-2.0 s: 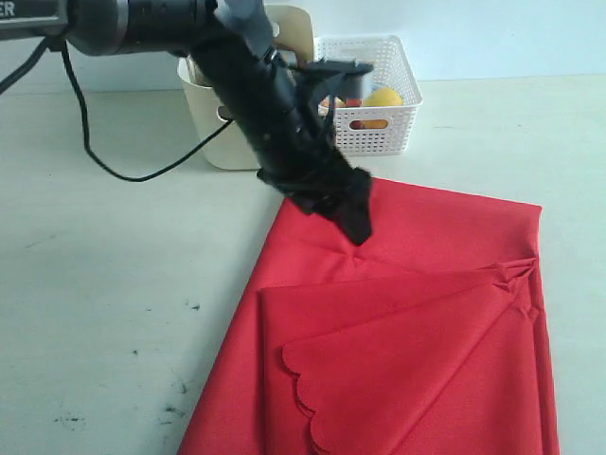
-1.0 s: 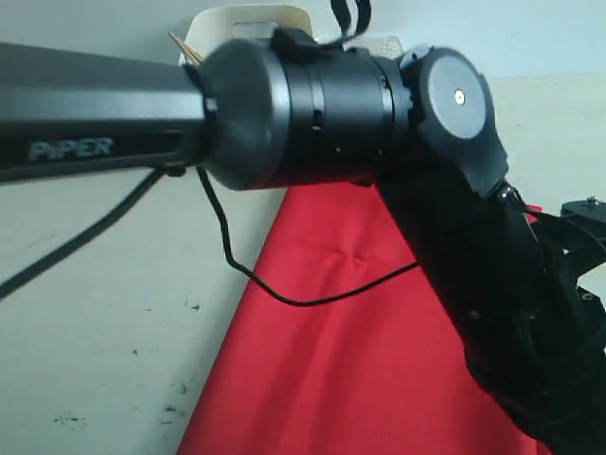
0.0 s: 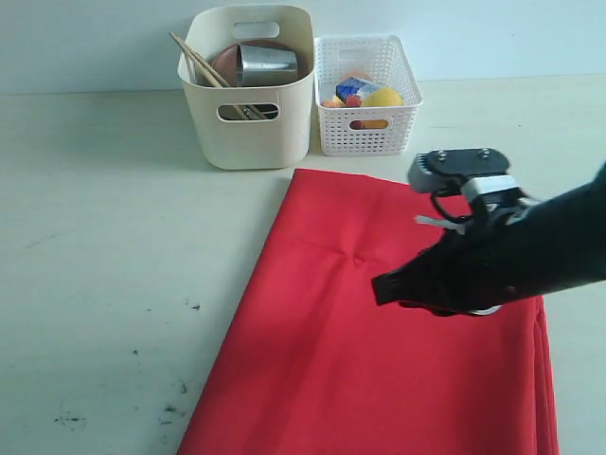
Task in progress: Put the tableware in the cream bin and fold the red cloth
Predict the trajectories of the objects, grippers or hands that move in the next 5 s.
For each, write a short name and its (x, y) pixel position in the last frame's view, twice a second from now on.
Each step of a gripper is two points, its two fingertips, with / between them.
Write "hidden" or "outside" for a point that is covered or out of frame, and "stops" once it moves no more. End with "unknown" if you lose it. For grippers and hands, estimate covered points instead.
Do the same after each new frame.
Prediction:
red cloth: (394, 339) (419, 337) (435, 336) (495, 325) (547, 311) (562, 278) (549, 244) (533, 214) (533, 187) (532, 159) (532, 157)
robot's left gripper: outside/(1, 181) outside outside outside/(2, 205) outside outside outside outside outside outside outside
robot's right gripper: (406, 296)/(407, 296) (471, 332)/(471, 332) (504, 217)/(505, 217) (429, 295)/(429, 295) outside (597, 261)/(597, 261) (533, 161)/(533, 161) (589, 213)/(589, 213) (526, 200)/(526, 200) (587, 173)/(587, 173) outside

